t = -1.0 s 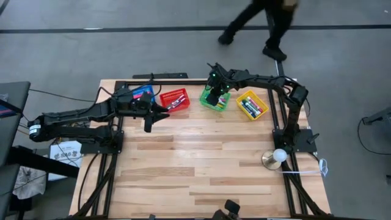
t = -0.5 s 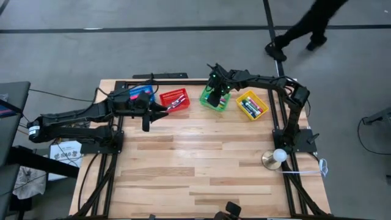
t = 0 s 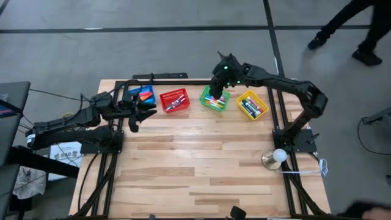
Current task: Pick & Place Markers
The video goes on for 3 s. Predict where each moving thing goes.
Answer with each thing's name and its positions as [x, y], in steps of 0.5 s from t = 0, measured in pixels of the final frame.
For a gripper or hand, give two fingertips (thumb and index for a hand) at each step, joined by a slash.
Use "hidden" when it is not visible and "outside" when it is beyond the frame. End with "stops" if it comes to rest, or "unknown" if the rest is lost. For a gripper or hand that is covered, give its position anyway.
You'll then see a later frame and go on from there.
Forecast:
human hand: [363, 216]/[365, 219] [363, 136]/[360, 141] [362, 87]/[356, 94] outside outside outside outside
robot's left gripper: [157, 106]/[157, 111] [154, 109]/[154, 113] [154, 114]/[155, 117] stops
robot's right gripper: [209, 88]/[213, 82] [211, 80]/[214, 73] [225, 89]/[228, 82] [256, 95]/[258, 90] [253, 103]/[254, 98] [248, 105]/[250, 101] [247, 106]/[249, 103]

